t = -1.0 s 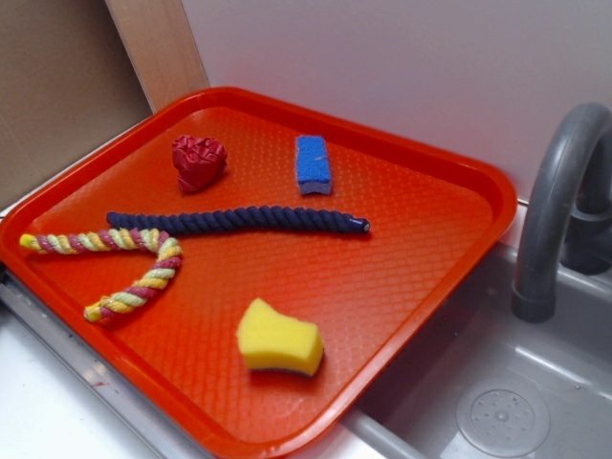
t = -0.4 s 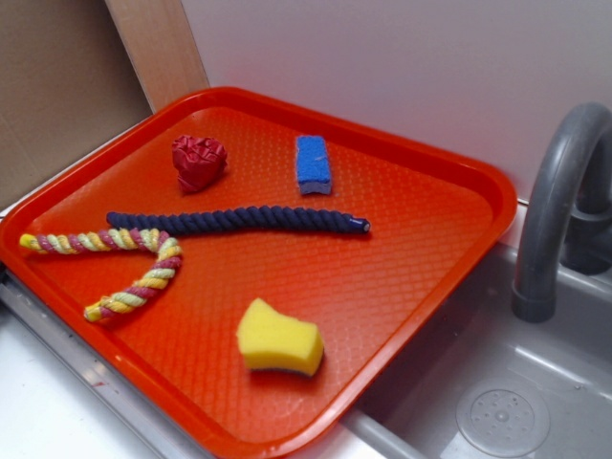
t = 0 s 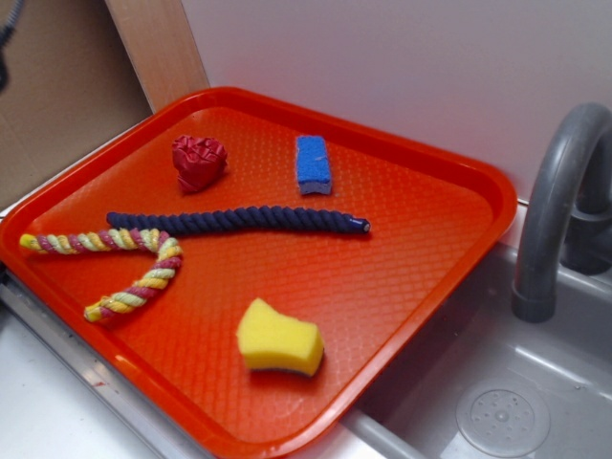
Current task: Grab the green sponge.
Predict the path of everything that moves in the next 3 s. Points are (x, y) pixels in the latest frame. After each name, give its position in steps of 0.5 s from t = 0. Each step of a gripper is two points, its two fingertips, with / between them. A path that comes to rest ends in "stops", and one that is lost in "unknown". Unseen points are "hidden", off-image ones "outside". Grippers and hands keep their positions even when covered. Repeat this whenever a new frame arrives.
yellow sponge with dark green backing: (279, 340) (279, 340) (279, 340) (279, 340) (277, 340) (245, 308) (163, 128)
robot's right gripper: outside (129, 124)/(106, 188) (234, 216)/(205, 286) (284, 298)/(248, 377) (281, 333)/(254, 403) (256, 332)/(244, 384) (156, 135)/(170, 163)

